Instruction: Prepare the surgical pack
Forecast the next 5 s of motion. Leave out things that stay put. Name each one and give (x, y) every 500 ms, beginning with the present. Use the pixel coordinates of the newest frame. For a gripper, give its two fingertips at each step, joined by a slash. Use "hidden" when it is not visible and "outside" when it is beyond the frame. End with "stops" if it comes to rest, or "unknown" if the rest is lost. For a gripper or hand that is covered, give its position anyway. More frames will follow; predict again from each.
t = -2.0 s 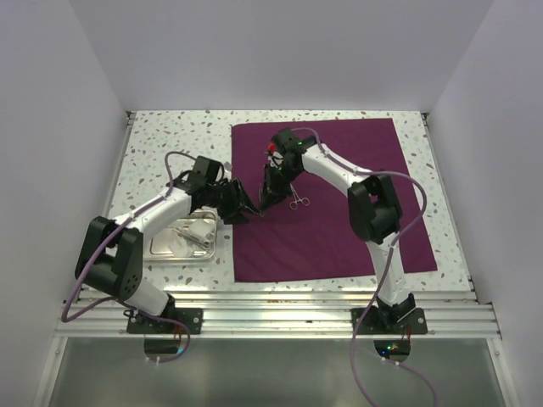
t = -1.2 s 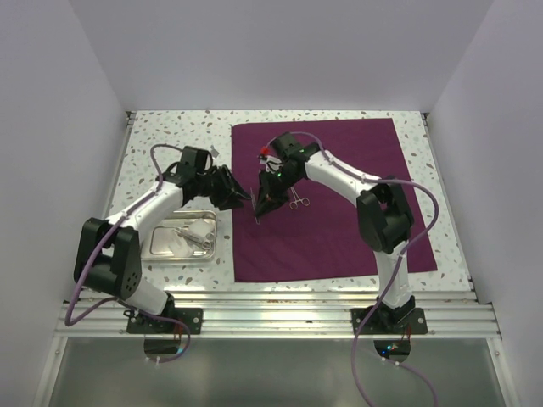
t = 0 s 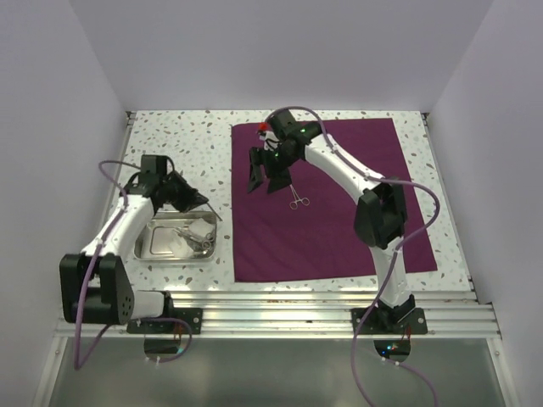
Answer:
steel tweezers: (209, 206) (194, 228) (193, 236) stops
ring-handled steel forceps: (297, 197) (297, 197) (297, 197) (296, 197) (293, 196) (273, 194) (257, 197) (255, 201) (255, 203) (254, 205) (232, 210)
robot's left gripper: (207, 200)/(207, 200) (188, 231)/(188, 231) (187, 235)/(190, 231) (191, 233)/(194, 228) (187, 224)/(197, 212) (227, 204)/(238, 194) (240, 204)/(250, 197) (237, 207)/(248, 199) (232, 204)/(244, 194) (245, 203)/(253, 196) (253, 202)/(253, 202)
robot's right gripper: (251, 191)/(268, 192) (292, 189)/(304, 186) (292, 186)/(299, 184) (288, 186)/(295, 185) (290, 182)/(291, 182) (272, 175)/(273, 175) (244, 187)/(244, 187) (245, 191)/(246, 191) stops

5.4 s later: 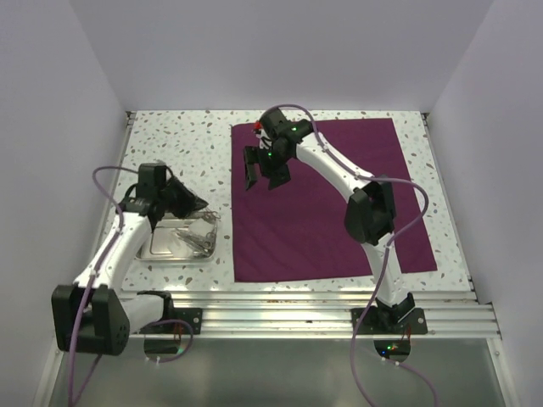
steel tweezers: (193, 237) (193, 236) (193, 234) (194, 234) (195, 235) (207, 223) (230, 206) (271, 197) (300, 200) (291, 216) (285, 222)
ring-handled steel forceps: (206, 215) (199, 234) (200, 238) (201, 239) (201, 239) (214, 229) (236, 212) (274, 204) (297, 207) (286, 220) (280, 226)
steel instrument tray: (176, 236) (176, 236) (176, 236) (177, 236) (179, 235) (192, 223) (216, 205) (259, 194) (286, 196) (277, 210) (272, 216)
white gauze pad: (201, 227) (201, 227) (201, 227) (202, 227) (203, 227) (217, 216) (242, 201) (283, 195) (310, 199) (303, 212) (297, 216)
robot's left gripper: (206, 204)/(206, 204) (184, 235)/(189, 227) (155, 224)/(173, 208) (132, 242)/(150, 230) (136, 246)/(145, 240) (146, 243)/(146, 243) (179, 199)/(179, 199) (238, 173)/(238, 173) (267, 173)/(267, 173) (265, 170)/(281, 165) (254, 158)/(263, 155)
robot's right gripper: (247, 189)/(268, 188) (232, 201)/(251, 200) (213, 230)/(229, 230) (214, 237)/(225, 237) (214, 237)/(219, 237) (219, 226)/(221, 226) (252, 213)/(254, 213) (298, 199)/(299, 200) (317, 213)/(318, 214) (304, 222)/(317, 226) (332, 202)/(338, 204)

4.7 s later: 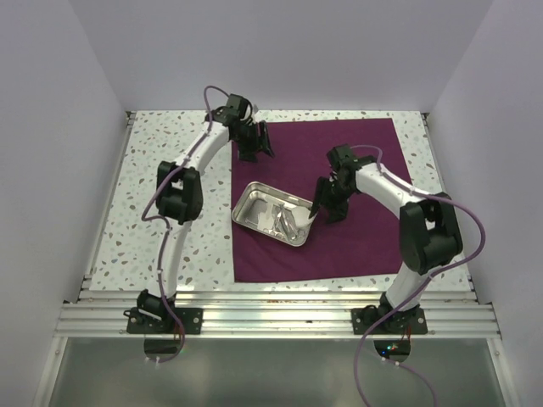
steel tweezers: (288, 220) (284, 222) (280, 224) (278, 228) (277, 229) (277, 229) (281, 227) (280, 207) (284, 189) stops
ring-handled steel forceps: (282, 224) (279, 227) (277, 229) (275, 233) (275, 234) (275, 234) (278, 232) (278, 210) (281, 191) stops
steel instrument tray: (274, 214) (270, 218) (266, 222) (263, 227) (262, 228) (262, 228) (266, 227) (264, 205) (268, 184) stops
purple cloth: (324, 200) (308, 198) (293, 196) (281, 197) stops
white gauze pad: (300, 216) (295, 215) (290, 215) (285, 215) (283, 215) (283, 215) (287, 216) (286, 196) (290, 178) stops
robot's left gripper: (258, 161)/(273, 156) (259, 163)/(259, 162) (224, 185)/(224, 185) (205, 211)/(205, 211) (188, 205)/(199, 199) (195, 214)/(209, 209) (195, 213)/(209, 207) (197, 199)/(211, 193) (196, 203)/(210, 198) (197, 194)/(210, 188) (194, 194)/(207, 188)
robot's right gripper: (311, 217)/(326, 222) (335, 200)/(335, 200) (318, 197)/(318, 197) (295, 193)/(297, 194) (302, 200)/(320, 200) (292, 220)/(304, 220) (302, 230)/(303, 230) (303, 221)/(303, 221) (303, 180)/(303, 180) (304, 191)/(304, 191) (308, 192)/(308, 192)

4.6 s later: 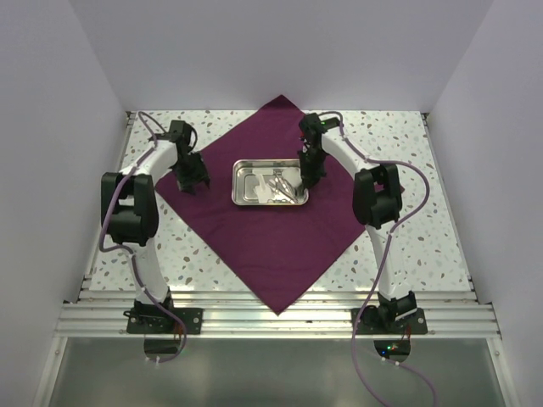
robot's left gripper: (195, 193)/(208, 187) (194, 195)/(207, 189) (190, 191)/(204, 184) (188, 188)/(204, 181) (181, 188)/(198, 182) (169, 199)/(186, 190) (175, 208)/(192, 199) (178, 213)/(194, 204) stops
robot's right gripper: (305, 190)/(305, 190) (309, 193)/(309, 193) (305, 200)/(309, 201) (310, 177)/(335, 183) (337, 190)/(363, 198) (288, 257)/(305, 246) (273, 321)/(283, 301) (274, 312)/(278, 304) (268, 269)/(268, 269) (258, 187)/(258, 187) (274, 259)/(274, 259)

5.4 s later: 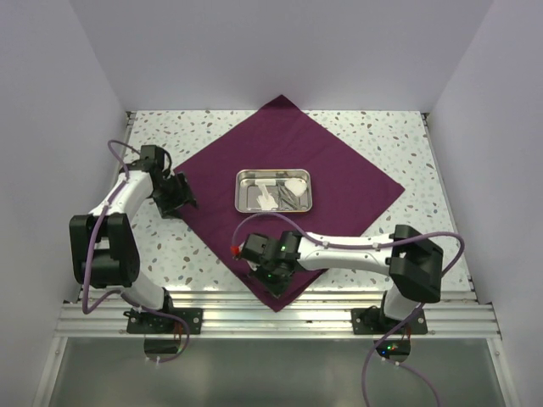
purple cloth: (278, 198) (278, 200) (278, 200) (278, 200) (278, 200) (278, 200) (278, 193) (278, 181) (279, 175) stops
robot's left gripper: (181, 216)/(197, 207) (181, 218)/(197, 209) (181, 220)/(197, 211) (181, 220)/(197, 211) (181, 221)/(197, 212) (181, 221)/(197, 212) (177, 218)/(194, 209) (168, 198)/(187, 188) (169, 201)/(187, 192) stops
robot's right gripper: (275, 296)/(275, 296) (276, 311)/(276, 310) (272, 319)/(279, 307) (272, 314)/(279, 302) (272, 314)/(278, 304) (275, 307)/(275, 307) (271, 258)/(271, 257) (262, 177)/(263, 177) (269, 144)/(269, 144) (277, 147)/(278, 147) (280, 144)/(280, 144)

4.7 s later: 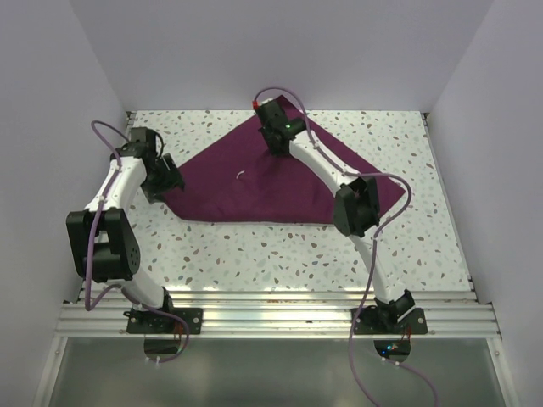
purple cloth: (279, 174) (279, 173) (279, 173) (279, 172) (279, 171) (279, 171) (279, 171) (280, 171) (282, 171) (290, 170) (299, 170)
robot's left gripper: (165, 200)/(182, 190) (165, 201)/(183, 191) (165, 203)/(182, 193) (159, 198)/(177, 187) (154, 192)/(173, 179) (152, 194)/(173, 181) (149, 204)/(170, 190) (160, 200)/(173, 189) (171, 191)/(171, 191) (198, 148)/(198, 148) (249, 148)/(249, 148)

